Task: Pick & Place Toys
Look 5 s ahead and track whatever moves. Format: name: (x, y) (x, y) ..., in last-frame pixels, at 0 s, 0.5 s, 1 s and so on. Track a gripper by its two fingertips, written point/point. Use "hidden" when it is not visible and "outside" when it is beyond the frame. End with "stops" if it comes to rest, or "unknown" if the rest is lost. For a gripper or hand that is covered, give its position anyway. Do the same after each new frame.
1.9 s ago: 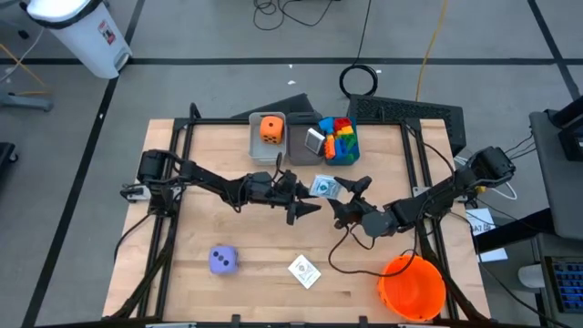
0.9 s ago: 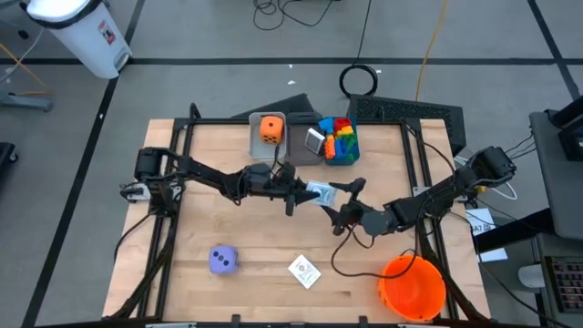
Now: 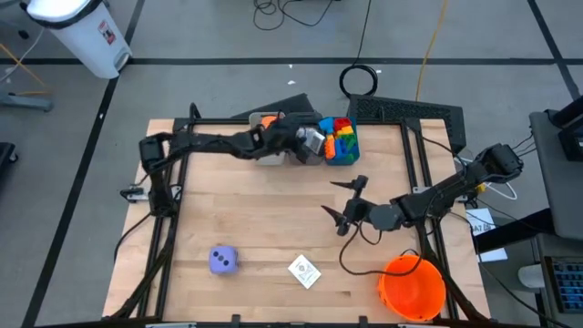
white card box: (304, 272) (304, 272) (304, 272) (304, 272) (306, 264) (309, 245) (313, 225) (311, 221) stops
robot's left gripper: (302, 138)/(305, 140) (300, 141)/(307, 147) (297, 132)/(308, 144) (297, 194)/(301, 213) (286, 237)/(284, 257) (298, 274)/(297, 277) (304, 238)/(304, 238) (307, 217)/(308, 221) (306, 215)/(307, 227) (293, 210)/(295, 222) (294, 210)/(295, 222)
robot's right gripper: (322, 206)/(330, 184) (323, 206)/(331, 184) (323, 206)/(331, 184) (323, 206)/(331, 184) (322, 206)/(331, 184) (322, 208)/(330, 185) (322, 209)/(329, 187) (322, 216)/(326, 194) (311, 228)/(313, 206) (308, 232)/(309, 212) (312, 230)/(313, 213)

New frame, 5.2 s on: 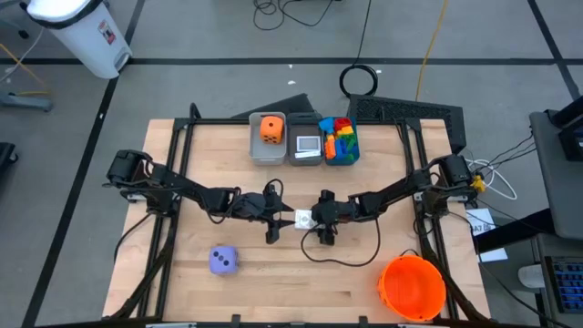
white card box: (308, 220) (313, 218) (317, 211) (318, 204) (316, 202) (315, 206) (312, 207) (311, 202) (308, 186) (307, 165) (306, 146)
robot's left gripper: (294, 210)/(295, 222) (294, 210)/(295, 222) (294, 210)/(296, 221) (292, 196)/(298, 208) (302, 194)/(305, 207) (302, 191)/(306, 203) (304, 194)/(306, 206) (306, 200)/(307, 206) (303, 181)/(303, 184) (299, 170)/(300, 173) (298, 140)/(300, 143)
robot's right gripper: (312, 230)/(313, 213) (316, 228)/(316, 211) (318, 221)/(319, 203) (319, 211)/(322, 193) (315, 211)/(318, 194) (314, 213)/(317, 195) (312, 214)/(316, 197) (309, 210)/(313, 192) (310, 207)/(318, 187) (315, 203)/(323, 185) (314, 207)/(316, 199)

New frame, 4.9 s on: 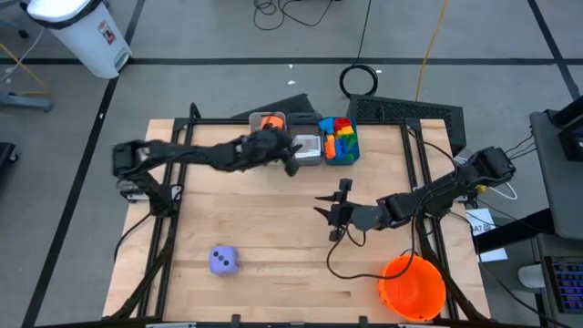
purple die: (223, 260) (223, 260) (223, 260) (223, 260) (224, 258) (224, 257) (226, 248) (227, 238) (236, 211) (251, 159) (255, 136)
robot's left gripper: (297, 142)/(299, 145) (298, 135)/(301, 138) (293, 132)/(300, 146) (261, 177)/(266, 196) (230, 243)/(231, 263) (221, 256)/(223, 273) (229, 234)/(231, 249) (225, 236)/(227, 245) (240, 220)/(241, 228) (238, 148)/(242, 154) (253, 133)/(256, 138)

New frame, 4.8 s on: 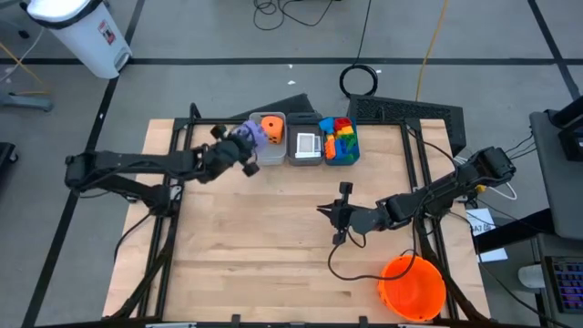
purple die: (252, 136) (259, 135) (266, 139) (270, 146) stops
robot's left gripper: (249, 135)/(253, 140) (259, 134)/(263, 139) (265, 140)/(267, 145) (269, 146)/(271, 151) (267, 143)/(271, 155) (266, 143)/(271, 160) (239, 166)/(241, 186) (222, 173)/(223, 192) (220, 175)/(221, 193) (220, 173)/(221, 192) (218, 170)/(221, 188)
robot's right gripper: (317, 208)/(317, 207) (317, 208)/(317, 207) (317, 208)/(317, 207) (317, 208)/(317, 207) (317, 208)/(317, 207) (317, 208)/(317, 206) (326, 199)/(326, 198) (350, 193)/(350, 192) (361, 186)/(361, 185) (362, 174)/(362, 173) (361, 176)/(361, 175)

